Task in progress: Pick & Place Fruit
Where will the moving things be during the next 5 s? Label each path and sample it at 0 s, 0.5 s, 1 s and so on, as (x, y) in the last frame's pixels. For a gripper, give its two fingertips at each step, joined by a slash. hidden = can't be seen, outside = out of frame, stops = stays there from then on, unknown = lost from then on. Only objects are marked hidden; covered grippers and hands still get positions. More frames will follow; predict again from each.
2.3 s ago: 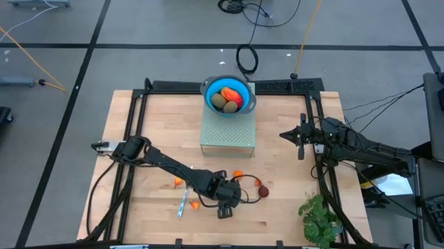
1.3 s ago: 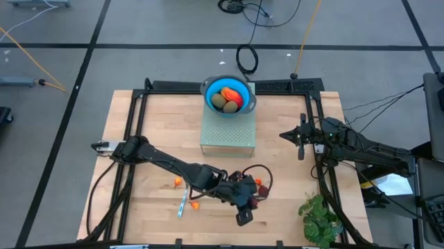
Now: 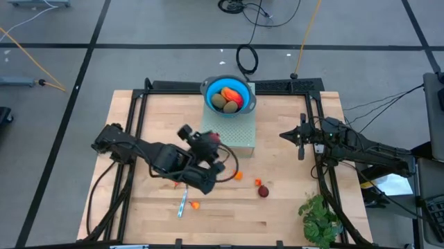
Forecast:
dark red plum: (214, 139) (189, 116) (173, 110) (176, 118) (189, 127) (193, 121) (186, 116) (184, 115) (189, 113) (192, 103) (200, 92)
robot's left gripper: (212, 130)/(219, 138) (187, 107)/(195, 114) (168, 101)/(176, 107) (173, 113)/(180, 119) (195, 124)/(197, 131) (200, 119)/(199, 125) (193, 111)/(190, 119) (191, 111)/(187, 119) (195, 109)/(194, 119) (194, 96)/(198, 104) (202, 85)/(207, 93)

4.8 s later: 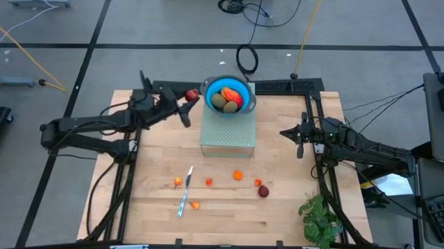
dark red plum: (192, 95) (211, 87) (217, 86) (221, 86) stops
robot's left gripper: (195, 89)/(200, 96) (214, 81)/(219, 88) (226, 79)/(230, 86) (223, 82)/(228, 89) (222, 84)/(227, 90) (222, 85)/(227, 91) (221, 83)/(228, 91) (214, 77)/(222, 87) (213, 100)/(218, 108) (216, 107)/(217, 108) (218, 117)/(218, 117)
robot's right gripper: (280, 133)/(280, 133) (280, 133)/(280, 133) (280, 133)/(280, 133) (280, 133)/(280, 133) (280, 133)/(280, 133) (280, 133)/(280, 133) (280, 133)/(280, 133) (280, 133)/(280, 133) (280, 133)/(280, 133) (280, 133)/(280, 133) (279, 142)/(279, 142)

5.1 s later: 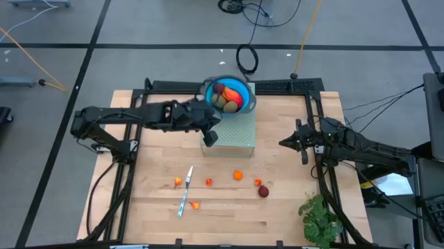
robot's left gripper: (221, 120)/(221, 120) (222, 129)/(222, 129) (202, 131)/(202, 132) (189, 133)/(189, 133) (182, 137)/(182, 137) (179, 141)/(179, 141) (177, 144)/(177, 144) (175, 149)/(175, 149) stops
robot's right gripper: (279, 143)/(279, 143) (275, 149)/(275, 149) (269, 154)/(269, 154) (266, 159)/(266, 159) (266, 168)/(266, 168) (263, 183)/(263, 183) (263, 192)/(263, 192) (267, 193)/(267, 193) (269, 193)/(269, 191) (267, 192)/(268, 185) (267, 193)/(268, 185)

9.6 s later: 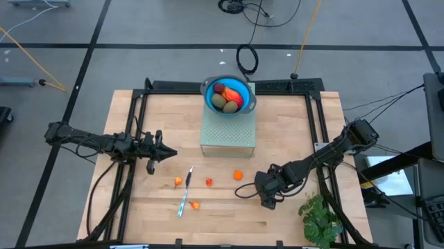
dark red plum: hidden hidden hidden hidden hidden hidden hidden hidden (267, 194) (263, 192) (254, 186)
robot's right gripper: (263, 198)/(267, 183) (261, 196)/(266, 181) (262, 197)/(265, 181) (263, 198)/(266, 183) (263, 198)/(266, 183) (262, 196)/(265, 185) (263, 195)/(265, 187) (266, 201)/(269, 193) (266, 202)/(269, 193) (261, 199)/(264, 191) (254, 193)/(254, 184)

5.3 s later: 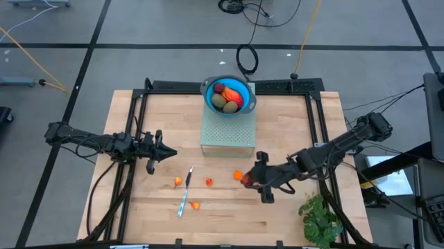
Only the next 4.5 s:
dark red plum: (247, 181) (242, 180) (238, 180) (234, 176) (231, 167) (230, 144) (237, 118) (247, 98) (251, 92) (250, 93)
robot's right gripper: (247, 186)/(247, 176) (239, 184)/(235, 173) (235, 184)/(232, 174) (235, 184)/(232, 174) (231, 174)/(230, 162) (227, 150)/(228, 139) (232, 123)/(236, 113) (244, 100)/(249, 92) stops

